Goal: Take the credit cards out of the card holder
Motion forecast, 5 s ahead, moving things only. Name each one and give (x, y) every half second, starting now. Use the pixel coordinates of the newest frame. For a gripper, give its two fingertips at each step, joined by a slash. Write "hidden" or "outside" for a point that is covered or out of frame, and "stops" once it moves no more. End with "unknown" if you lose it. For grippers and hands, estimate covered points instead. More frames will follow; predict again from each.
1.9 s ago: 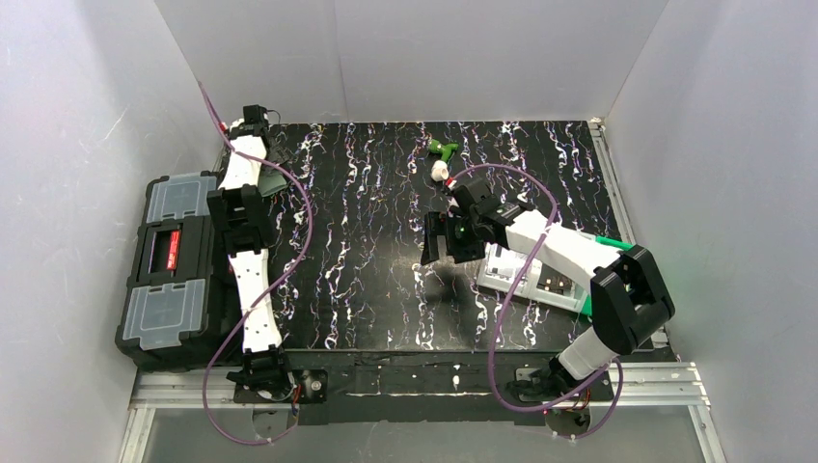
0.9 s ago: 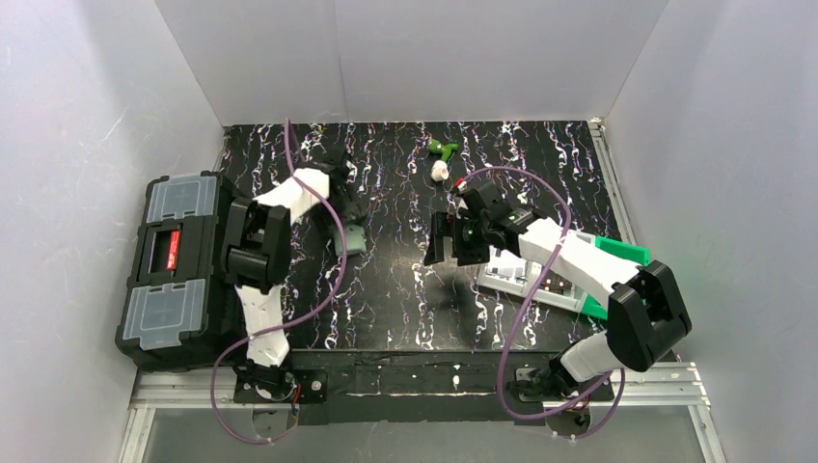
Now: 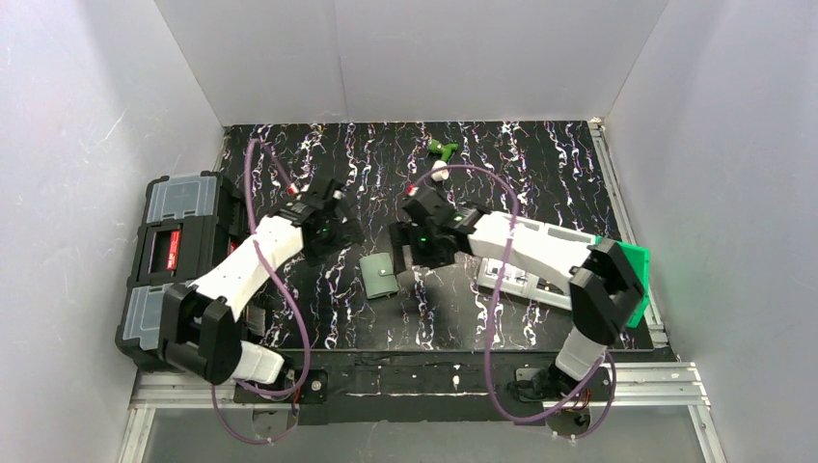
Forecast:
green card holder: (378, 276) (378, 276) (378, 276) (378, 276) (382, 278) (384, 280) (385, 280) (385, 280) (386, 279) (396, 273) (400, 278)
robot's left gripper: (329, 258)/(359, 244) (340, 283)/(351, 276) (350, 286)/(356, 281) (354, 287)/(360, 283) (367, 270)/(373, 267) (369, 275)/(374, 272) (358, 273)/(365, 270) (348, 274)/(355, 271) (349, 275)/(356, 271) stops
robot's right gripper: (395, 271)/(428, 267) (382, 269)/(404, 263) (376, 272)/(391, 267) (381, 272)/(385, 271) (385, 274)/(388, 273) (389, 264)/(389, 264) (388, 260)/(398, 260) (383, 275)/(399, 272) (396, 272)/(397, 272) (405, 256)/(406, 256) (400, 259)/(400, 259)

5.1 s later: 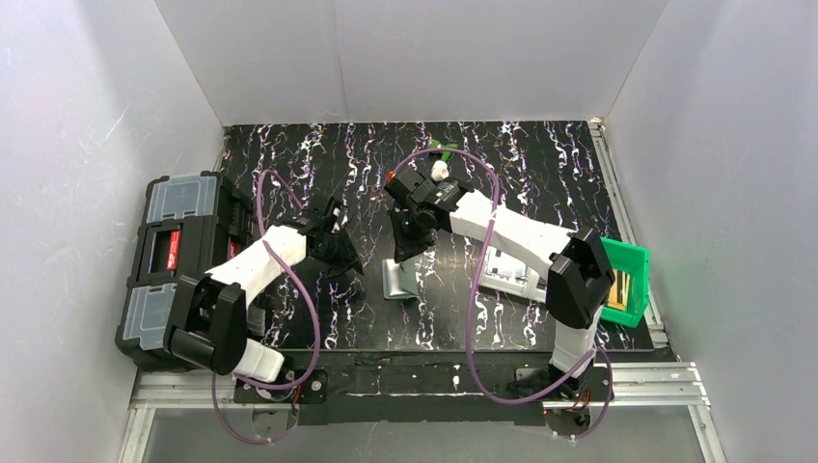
robot's left gripper: (351, 279)/(362, 273) (366, 281)/(376, 278) (368, 281)/(375, 278) (372, 277)/(378, 275) (395, 272)/(401, 270) (400, 276)/(408, 274) (393, 270)/(401, 268) (372, 280)/(380, 278) (379, 282)/(382, 281) (395, 279)/(398, 279) (398, 280)/(400, 279)
robot's right gripper: (398, 259)/(398, 259) (440, 272)/(440, 272) (438, 271)/(438, 271) (432, 265)/(432, 265) (427, 265)/(437, 264) (426, 264)/(433, 264) (412, 278)/(414, 278) (418, 276)/(418, 276) (420, 282)/(420, 282) (420, 283)/(420, 283) (415, 267)/(421, 267)

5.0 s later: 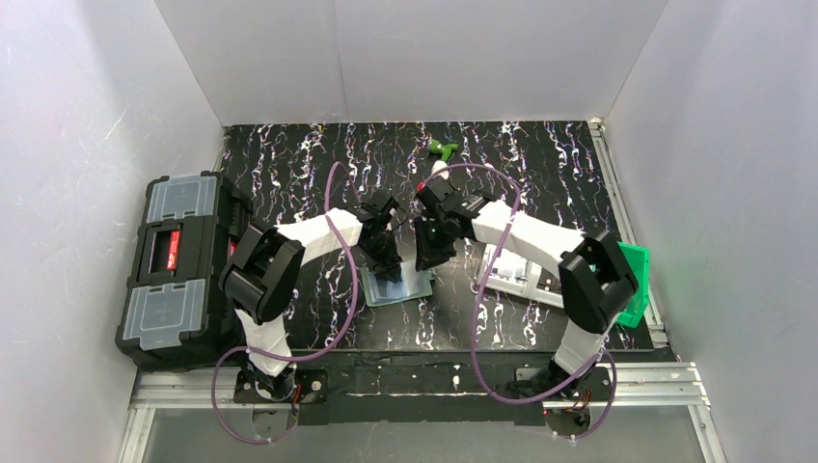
robot's left gripper: (398, 279)/(400, 279) (397, 280)/(400, 279) (397, 281)/(399, 280) (387, 279)/(396, 277) (378, 278)/(390, 276) (380, 284)/(392, 281) (387, 281)/(387, 281) (397, 267)/(406, 265) (414, 268)/(430, 263) (394, 257)/(413, 252) (352, 269)/(365, 264)
robot's right gripper: (415, 267)/(421, 267) (401, 283)/(402, 283) (399, 289)/(399, 289) (398, 291)/(398, 291) (398, 291)/(398, 291) (398, 291)/(398, 291) (404, 286)/(405, 286) (412, 261)/(418, 262) (434, 269)/(440, 269) (417, 268)/(424, 267) (384, 284)/(401, 279)

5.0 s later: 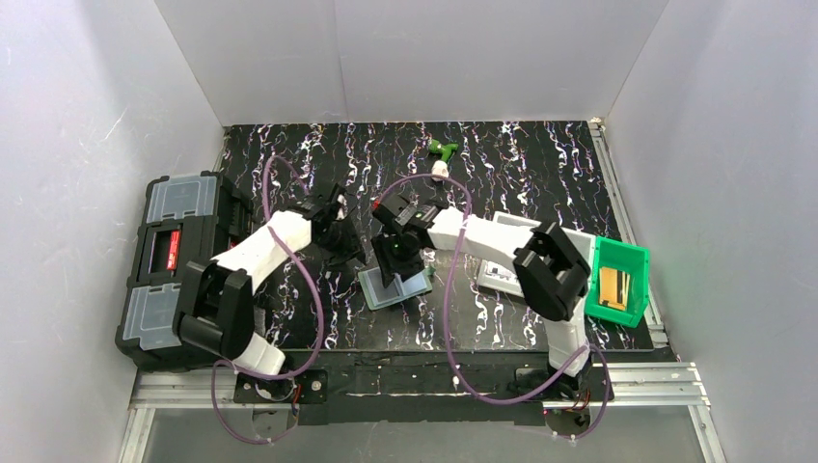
green card holder: (395, 283) (392, 283) (389, 284) (387, 286) (386, 289) (387, 289) (387, 289) (387, 289) (386, 289) (378, 290) (378, 290)
robot's left gripper: (352, 269)/(364, 264) (339, 280)/(349, 275) (337, 283)/(346, 278) (343, 283)/(351, 278) (360, 290)/(368, 286) (364, 287)/(373, 284) (362, 289)/(372, 285) (366, 288)/(376, 285) (377, 283)/(377, 283) (376, 278)/(382, 276) (389, 277)/(403, 272)
robot's right gripper: (384, 284)/(401, 279) (377, 289)/(401, 280) (373, 291)/(396, 282) (384, 291)/(387, 290) (390, 295)/(390, 295) (389, 296)/(389, 296) (389, 296)/(389, 296) (389, 296)/(389, 296) (386, 295)/(391, 295) (383, 271)/(395, 271) (405, 281)/(417, 282)

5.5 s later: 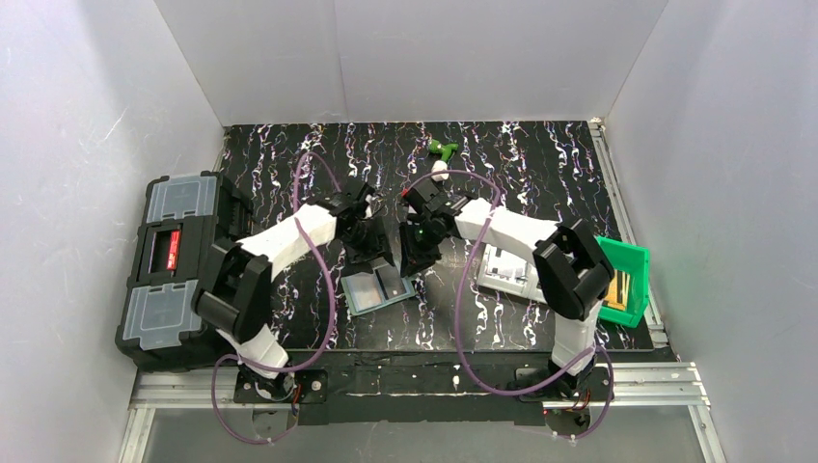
robot's left gripper: (375, 270)/(392, 264) (371, 281)/(378, 278) (375, 285)/(377, 284) (379, 284)/(383, 282) (379, 285)/(381, 284) (376, 286)/(379, 285) (376, 287)/(377, 286) (376, 287)/(377, 286) (376, 287)/(376, 286) (374, 287)/(374, 287) (365, 287)/(365, 287)
robot's right gripper: (401, 275)/(407, 275) (403, 279)/(404, 279) (404, 282)/(405, 282) (401, 286)/(402, 286) stops

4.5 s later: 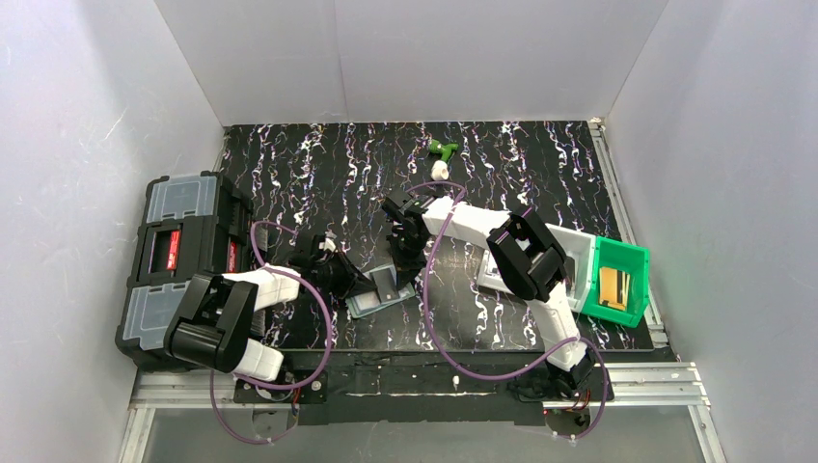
black credit card: (385, 285) (378, 284) (377, 283) (381, 281) (376, 280) (364, 281) (360, 273) (372, 244) (394, 211) (395, 205) (410, 229)
robot's left gripper: (374, 287)/(374, 287) (365, 287)/(365, 287) (365, 284)/(365, 284) (375, 281)/(375, 281) (371, 279)/(371, 279) (355, 277)/(355, 277) (348, 275)/(348, 275) (365, 236)/(365, 236) (380, 210)/(380, 210) (382, 212)/(382, 211) (357, 243)/(379, 225)
robot's right gripper: (398, 288)/(398, 288) (397, 289)/(397, 289) (396, 289)/(396, 289) (396, 289)/(396, 289) (396, 289)/(396, 289) (396, 289)/(396, 289) (383, 272)/(400, 272) (392, 226)/(413, 237) (393, 208)/(402, 220) (397, 214)/(397, 214) (428, 234)/(428, 234)

